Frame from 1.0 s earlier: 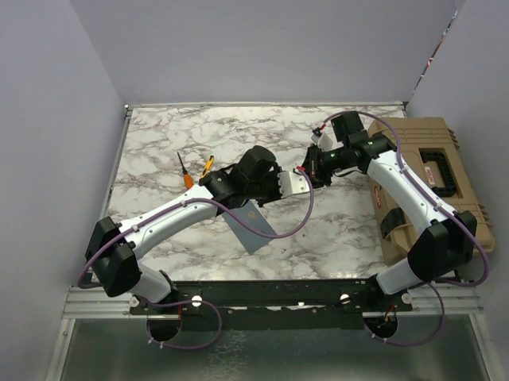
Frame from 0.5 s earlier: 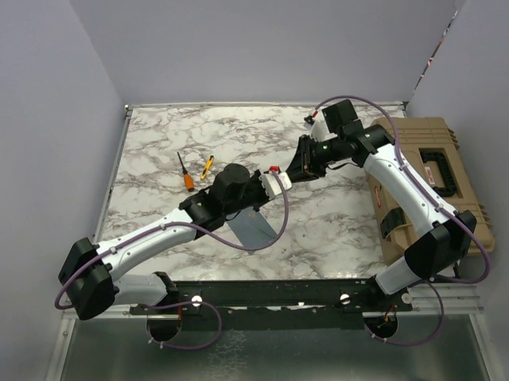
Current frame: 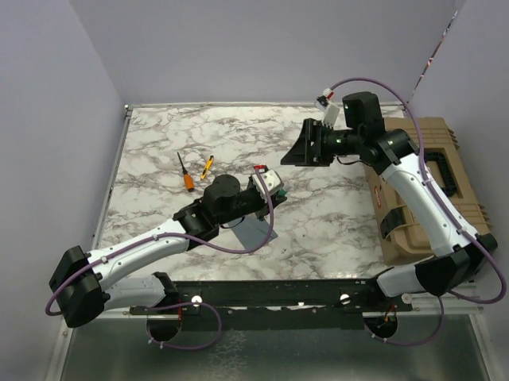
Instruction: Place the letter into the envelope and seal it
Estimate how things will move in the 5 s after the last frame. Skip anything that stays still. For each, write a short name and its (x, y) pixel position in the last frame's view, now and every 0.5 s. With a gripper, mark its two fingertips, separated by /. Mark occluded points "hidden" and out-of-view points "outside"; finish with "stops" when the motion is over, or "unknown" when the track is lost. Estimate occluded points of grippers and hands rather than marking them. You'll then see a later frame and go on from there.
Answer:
green and white glue stick: (281, 194) (283, 194) (283, 194) (284, 198) hidden hidden (271, 189) (263, 185) hidden hidden hidden
robot's left gripper: (285, 194)/(287, 197) (288, 196)/(290, 199) (288, 197)/(290, 199) (285, 199)/(287, 202) (284, 194)/(285, 196) (275, 204)/(277, 206) (275, 189)/(277, 191) (268, 184)/(270, 186) (230, 183)/(233, 184) (211, 188)/(214, 188) (206, 186)/(213, 189)
robot's right gripper: (282, 161)/(295, 163) (286, 180)/(294, 179) (288, 184)/(289, 184) (287, 192)/(288, 192) (285, 188)/(285, 188) (279, 198)/(280, 198) (279, 177)/(279, 177) (276, 154)/(289, 156) (287, 164)/(303, 167) (289, 175)/(305, 178) (288, 175)/(303, 178)

